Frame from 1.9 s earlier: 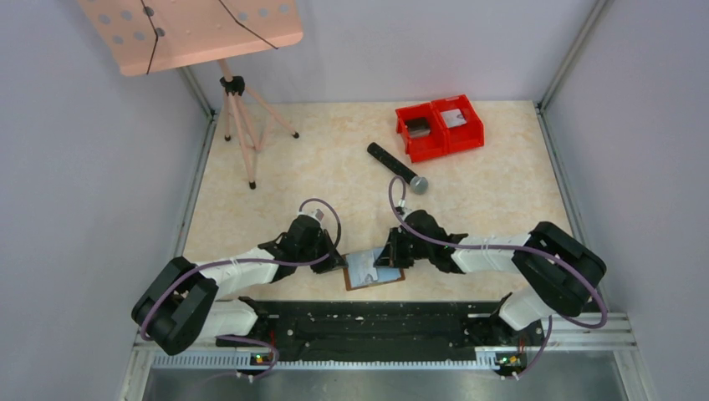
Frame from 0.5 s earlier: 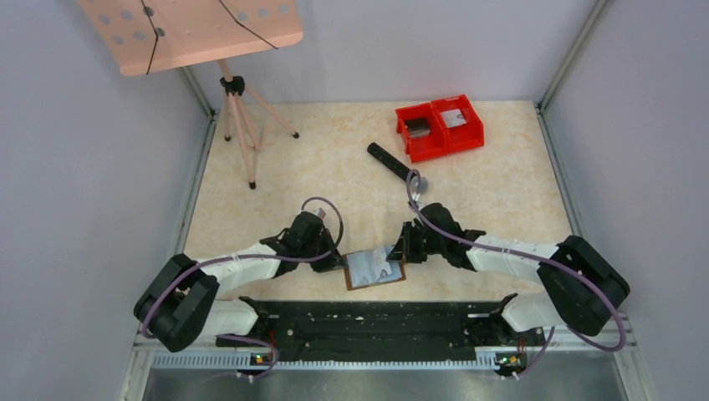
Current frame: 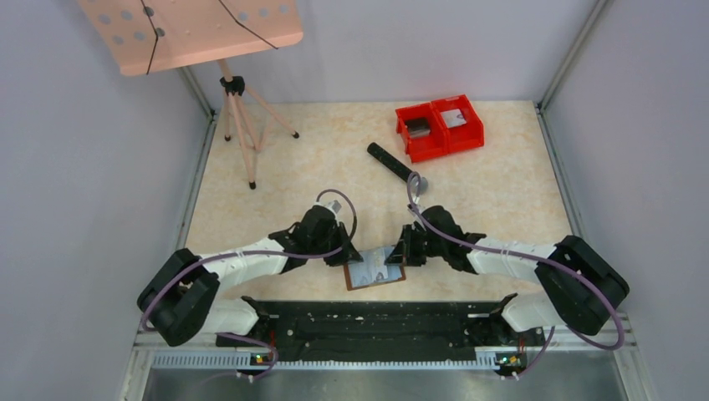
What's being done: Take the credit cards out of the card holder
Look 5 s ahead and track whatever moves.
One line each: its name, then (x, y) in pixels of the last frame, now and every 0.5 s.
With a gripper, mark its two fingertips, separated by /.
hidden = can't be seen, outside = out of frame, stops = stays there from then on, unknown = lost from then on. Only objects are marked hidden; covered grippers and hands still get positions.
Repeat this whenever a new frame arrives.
silver credit card: (376, 264) (376, 265) (374, 267) (383, 259) (386, 257) (382, 267) (381, 258) (376, 232) (372, 219) (369, 210) (368, 203)
robot's left gripper: (361, 259)/(361, 259) (365, 264)/(366, 263) (367, 263)/(368, 263) (364, 264)/(366, 263) (359, 249)/(368, 247) (364, 254)/(373, 255) (375, 250)/(375, 250) (366, 223)/(366, 223) (359, 208)/(359, 208) (358, 208)/(358, 208) (350, 224)/(360, 214)
robot's right gripper: (385, 261)/(385, 261) (383, 262)/(383, 262) (380, 262)/(380, 262) (381, 261)/(381, 261) (390, 253)/(390, 253) (385, 263)/(385, 263) (384, 258)/(388, 255) (384, 235)/(390, 237) (382, 219)/(384, 220) (381, 218)/(381, 218) (380, 212)/(380, 212)

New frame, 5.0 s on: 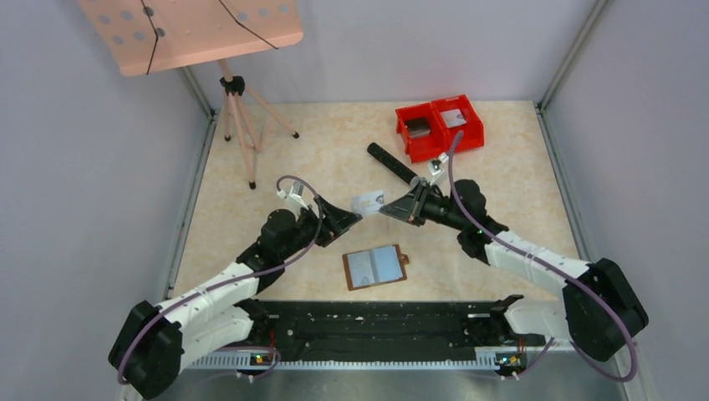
silver credit card: (368, 203) (427, 138) (478, 119) (469, 109) (460, 113) (452, 116) stops
robot's left gripper: (348, 226)/(360, 215) (322, 216)/(348, 214) (302, 215)/(332, 218) (295, 211)/(326, 214) (295, 211)/(326, 215) (298, 213)/(329, 217) (303, 213)/(333, 217) stops
robot's right gripper: (381, 208)/(381, 208) (437, 143)/(437, 143) (485, 121)/(485, 121) (476, 111)/(476, 111) (464, 117)/(464, 117) (457, 122)/(457, 122) (457, 118)/(457, 118) (455, 111)/(455, 111) (454, 111)/(455, 112) (456, 110)/(458, 111) (458, 109)/(461, 111)

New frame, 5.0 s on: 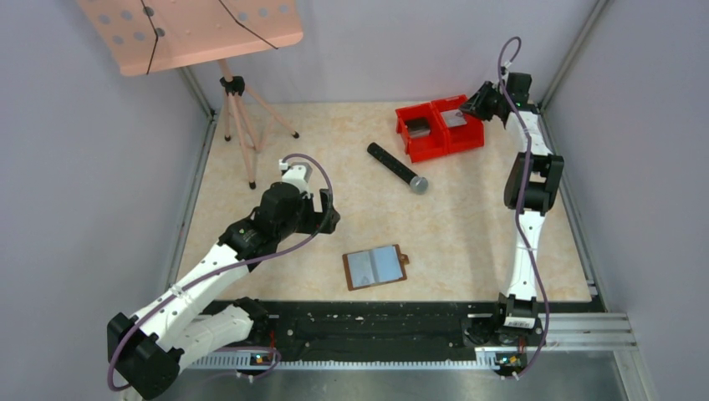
robot's left gripper: (308, 213)/(338, 215) (305, 225)/(334, 221) (302, 241)/(327, 233) (275, 222)/(303, 214) (263, 221)/(290, 212) (262, 222)/(289, 213) (263, 224)/(290, 215) (263, 224)/(289, 215) (282, 238)/(303, 228) (304, 252)/(321, 243) (312, 253)/(327, 245)
robot's right gripper: (459, 109)/(461, 111) (462, 110)/(466, 113) (404, 177)/(413, 179) (362, 246)/(377, 242) (351, 272)/(369, 266) (353, 272)/(371, 264) (352, 272)/(371, 264) (354, 271)/(370, 264) (354, 269)/(365, 265) (363, 265)/(369, 264) (379, 257)/(390, 255)

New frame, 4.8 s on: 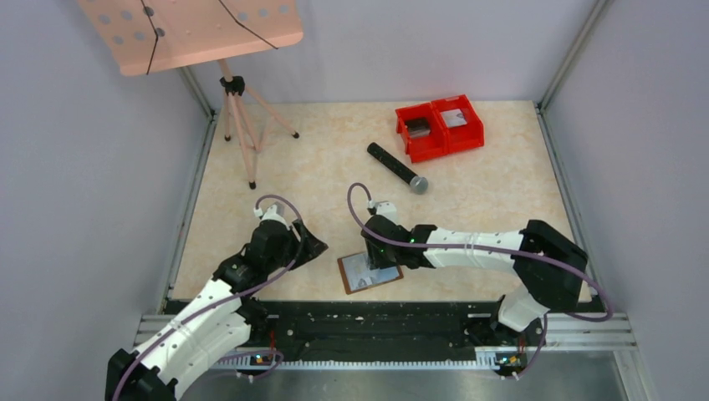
robot's left gripper: (310, 253)/(325, 245) (315, 253)/(330, 245) (336, 255)/(338, 254) (342, 260)/(342, 260) (344, 265)/(344, 265) stops
robot's right gripper: (370, 260)/(380, 258) (391, 251)/(402, 249) (370, 260)/(376, 260) (362, 264)/(366, 264) (365, 268)/(370, 268) (363, 269)/(368, 269) (368, 270)/(368, 270) (370, 270)/(370, 270) stops

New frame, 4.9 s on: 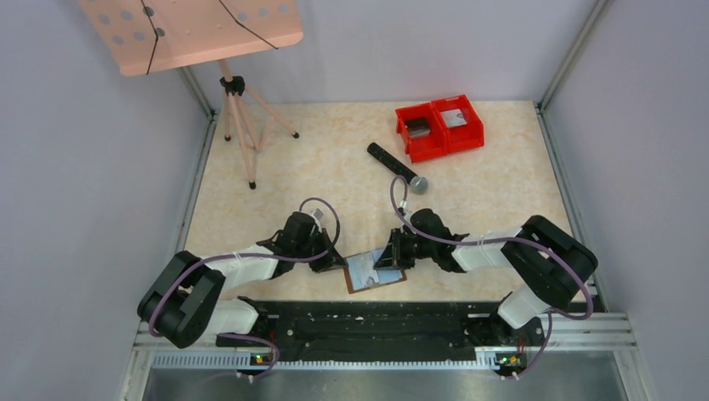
brown card holder: (376, 269) (376, 269) (377, 269) (377, 267) (377, 266) (377, 266) (379, 266) (382, 266) (384, 262) stops
silver credit card: (366, 269) (364, 270) (365, 270) (372, 264) (376, 263) (380, 262) (383, 262) (384, 262) (386, 256) (386, 251) (379, 249)
robot's left gripper: (347, 264)/(347, 264) (348, 264)/(348, 264) (348, 264)/(348, 264) (348, 264)/(348, 264) (345, 260)/(347, 259) (363, 262)/(365, 261) (372, 265)/(373, 264) (372, 264)/(373, 264) (368, 249)/(373, 248) (359, 235)/(371, 237) (380, 249)/(381, 250)
robot's right gripper: (374, 266)/(375, 266) (371, 265)/(372, 265) (371, 265)/(371, 265) (382, 257)/(382, 257) (390, 256)/(390, 256) (390, 257)/(390, 257) (388, 258)/(388, 258) (390, 257)/(390, 257) (405, 236)/(405, 236) (392, 248)/(392, 248) (383, 258)/(383, 258)

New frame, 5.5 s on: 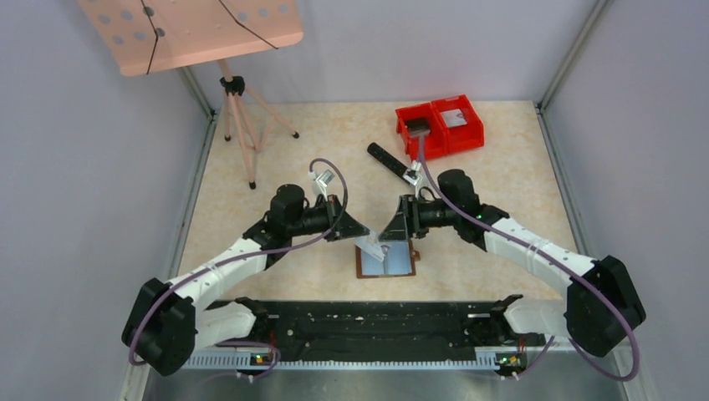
silver credit card: (372, 245) (366, 223) (362, 214) (361, 214) (397, 161) (444, 131) (468, 114) (462, 111) (454, 113) stops
robot's left gripper: (368, 230)/(368, 230) (356, 207)/(356, 207) (350, 206)/(350, 206) (348, 208)/(349, 206) (345, 223)/(358, 214) (327, 213)/(351, 214) (311, 218)/(339, 221) (316, 218)/(344, 220) stops
robot's right gripper: (379, 237)/(387, 235) (375, 228)/(378, 230) (375, 223)/(375, 223) (375, 222)/(375, 222) (405, 177)/(405, 177) (475, 128)/(475, 128) (477, 116)/(477, 116) (464, 121)/(464, 121) (456, 123)/(456, 123) (458, 118)/(458, 118) (460, 108)/(462, 109)

